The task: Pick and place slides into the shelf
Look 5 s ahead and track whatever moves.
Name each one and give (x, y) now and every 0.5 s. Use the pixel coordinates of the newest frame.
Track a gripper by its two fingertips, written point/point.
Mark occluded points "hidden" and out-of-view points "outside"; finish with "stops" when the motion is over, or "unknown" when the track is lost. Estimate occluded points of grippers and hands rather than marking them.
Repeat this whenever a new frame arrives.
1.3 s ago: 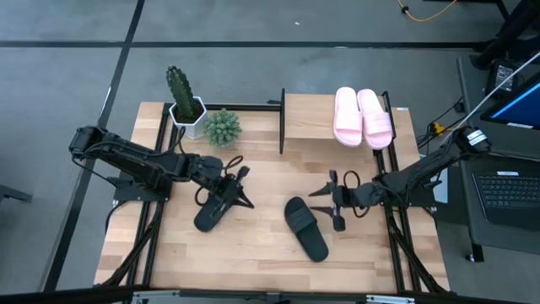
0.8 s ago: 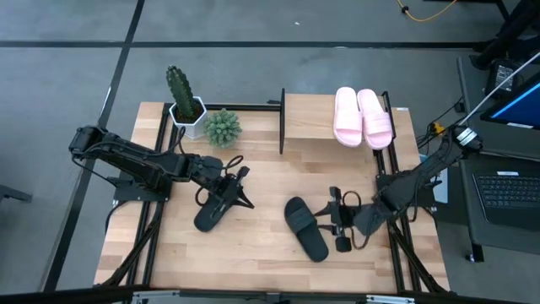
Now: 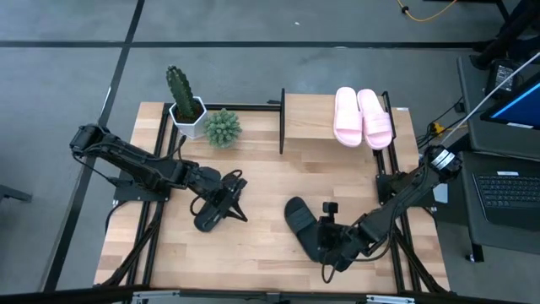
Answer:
robot's left gripper: (247, 221)/(247, 221) (238, 214)/(238, 214) (219, 209)/(219, 209) (214, 204)/(214, 204) (215, 204)/(215, 204) (215, 202)/(214, 205) (209, 193)/(207, 200) (211, 190)/(210, 197) (212, 188)/(211, 196) (211, 188)/(211, 196) (215, 194)/(215, 195)
robot's right gripper: (310, 232)/(311, 225) (309, 233)/(309, 226) (298, 228)/(299, 221) (295, 223)/(296, 216) (290, 226)/(291, 219) stops

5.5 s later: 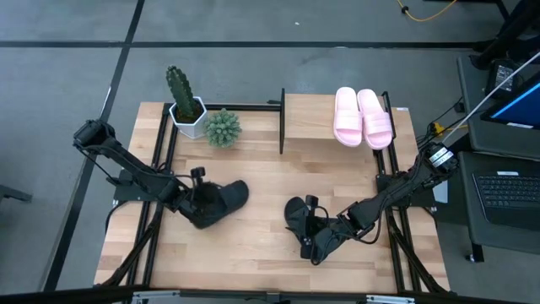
black slide sandal: (220, 204) (231, 194) (238, 182) (242, 172) (243, 172) (244, 172) (245, 173) (247, 174) stops
robot's left gripper: (219, 191)/(219, 191) (227, 180)/(227, 180) (232, 165)/(232, 165) (232, 160)/(232, 160) (232, 160)/(232, 160) (233, 161)/(233, 161) (233, 165)/(233, 165) (234, 170)/(234, 170) (234, 171)/(234, 171) (234, 174)/(234, 174) (236, 178)/(236, 178)
robot's right gripper: (287, 228)/(287, 221) (276, 224)/(277, 216) (264, 203)/(266, 195) (252, 193)/(254, 185) (240, 187)/(244, 176) (240, 177)/(244, 167) (245, 172)/(248, 163) (247, 169)/(251, 160) (248, 167)/(250, 163) stops

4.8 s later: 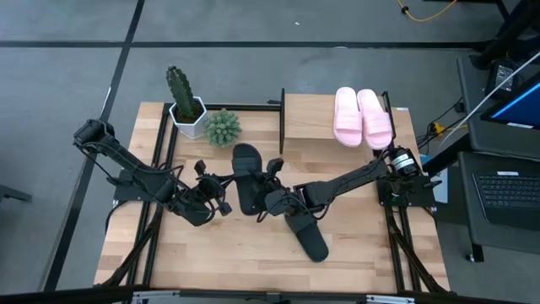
black slide sandal: (249, 179) (255, 168) (266, 160) (290, 140) (301, 122) (308, 110) (317, 112) (318, 110) (319, 113) stops
robot's left gripper: (236, 178)/(236, 178) (238, 181)/(239, 183) (237, 186)/(239, 190) (239, 187)/(239, 187) (246, 184)/(246, 184) (245, 177)/(245, 177) (245, 174)/(245, 174) (247, 174)/(247, 174) (246, 167)/(246, 167) stops
robot's right gripper: (250, 166)/(250, 165) (253, 160)/(254, 159) (267, 152)/(267, 151) (295, 129)/(295, 128) (304, 109)/(304, 108) (309, 97)/(309, 97) (323, 101)/(323, 101) (324, 98)/(324, 98) (324, 104)/(325, 103) stops

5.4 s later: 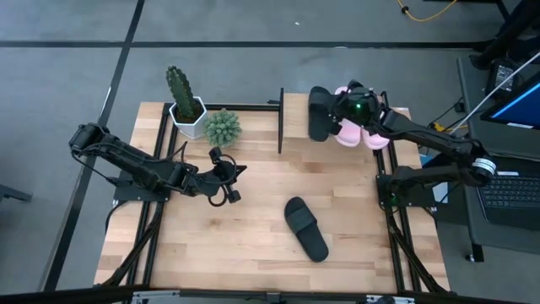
robot's right gripper: (325, 103)/(328, 96) (323, 105)/(326, 98) (313, 117)/(313, 117) (306, 124)/(306, 124) (306, 126)/(306, 126) (313, 126)/(313, 126) (307, 128)/(307, 128) (306, 132)/(306, 132) (306, 128)/(306, 128) (302, 112)/(302, 112) (313, 111)/(313, 111)

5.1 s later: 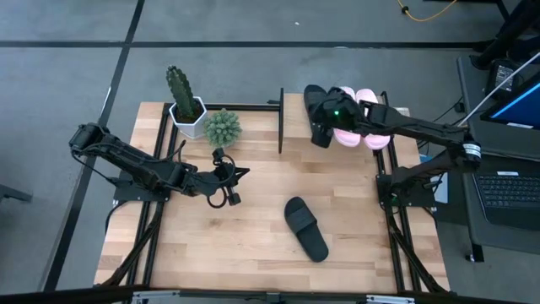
robot's left gripper: (249, 170)/(249, 170) (250, 174)/(250, 174) (251, 180)/(251, 180) (256, 195)/(256, 195) (256, 201)/(256, 201) (256, 201)/(256, 201) (277, 215)/(277, 215) (288, 231)/(288, 231) (294, 228)/(295, 234) (296, 233)/(296, 243) (300, 228)/(301, 238)
robot's right gripper: (312, 113)/(312, 113) (316, 121)/(316, 121) (317, 163)/(317, 163) (323, 198)/(323, 198) (323, 202)/(323, 202) (318, 206)/(318, 206) (319, 204)/(319, 204) (319, 205)/(319, 205) (322, 212)/(322, 211) stops

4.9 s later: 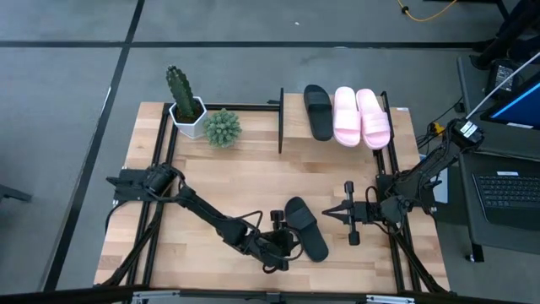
black slide sandal: (306, 229) (306, 229) (306, 229) (303, 229) (299, 230) (298, 230) (298, 228) (303, 214) (305, 200) (306, 180) (307, 161)
robot's left gripper: (299, 230)/(300, 240) (300, 227)/(301, 237) (299, 225)/(300, 235) (296, 222)/(297, 231) (290, 218)/(291, 227) (291, 220)/(291, 225) (291, 219)/(291, 219) (299, 208)/(299, 208) (303, 191)/(303, 191) (299, 170)/(299, 170) (301, 145)/(301, 145)

